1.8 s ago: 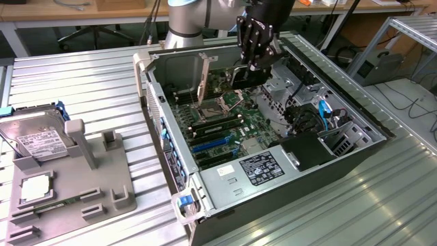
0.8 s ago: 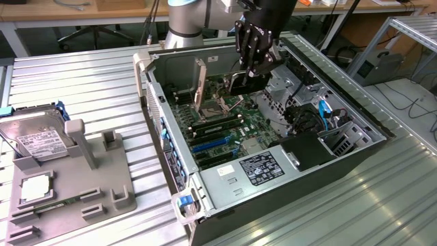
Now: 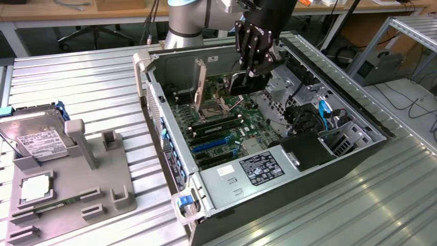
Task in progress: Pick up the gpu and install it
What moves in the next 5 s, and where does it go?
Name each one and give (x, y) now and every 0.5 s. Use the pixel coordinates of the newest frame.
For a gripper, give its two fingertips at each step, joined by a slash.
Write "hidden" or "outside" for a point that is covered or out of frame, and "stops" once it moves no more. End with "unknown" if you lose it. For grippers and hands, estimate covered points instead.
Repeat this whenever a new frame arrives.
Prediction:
graphics card with metal bracket: (234, 83) (233, 86) (231, 90) (231, 92) (230, 94) (230, 96) (230, 97) (229, 98) (229, 99) (228, 101) (226, 104)
gripper: (243, 76)/(247, 81) (242, 79)/(246, 84) (241, 82)/(245, 87) (241, 84)/(244, 89) (240, 86)/(244, 91) (240, 88)/(243, 93) (239, 89)/(243, 94) (239, 90)/(243, 96) (239, 92)/(242, 97) (237, 94)/(240, 99) (234, 96)/(238, 101)

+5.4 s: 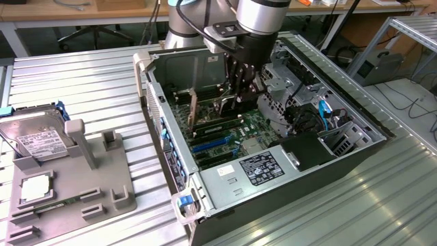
graphics card with metal bracket: (225, 107) (224, 109) (223, 111) (223, 113) (223, 114) (223, 116) (222, 118) (221, 120) (222, 122) (222, 123) (223, 125)
gripper: (233, 99)/(236, 105) (231, 102)/(235, 108) (231, 104)/(234, 109) (231, 106)/(234, 111) (231, 107)/(234, 112) (230, 109)/(234, 114) (229, 112)/(233, 117) (229, 114)/(232, 120) (230, 116)/(233, 121) (231, 118)/(234, 123) (232, 119)/(235, 125)

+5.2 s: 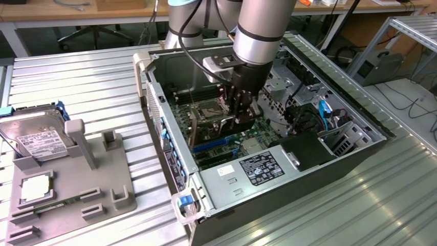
graphics card with metal bracket: (223, 126) (220, 127) (218, 128) (217, 128) (217, 128) (217, 128) (216, 129) (214, 130) (213, 131) stops
gripper: (231, 119)/(235, 125) (229, 120)/(233, 126) (225, 122)/(229, 127) (224, 120)/(228, 126) (225, 121)/(228, 127) (224, 122)/(228, 128) (223, 123)/(226, 128) (221, 123)/(225, 129) (220, 124)/(223, 129) stops

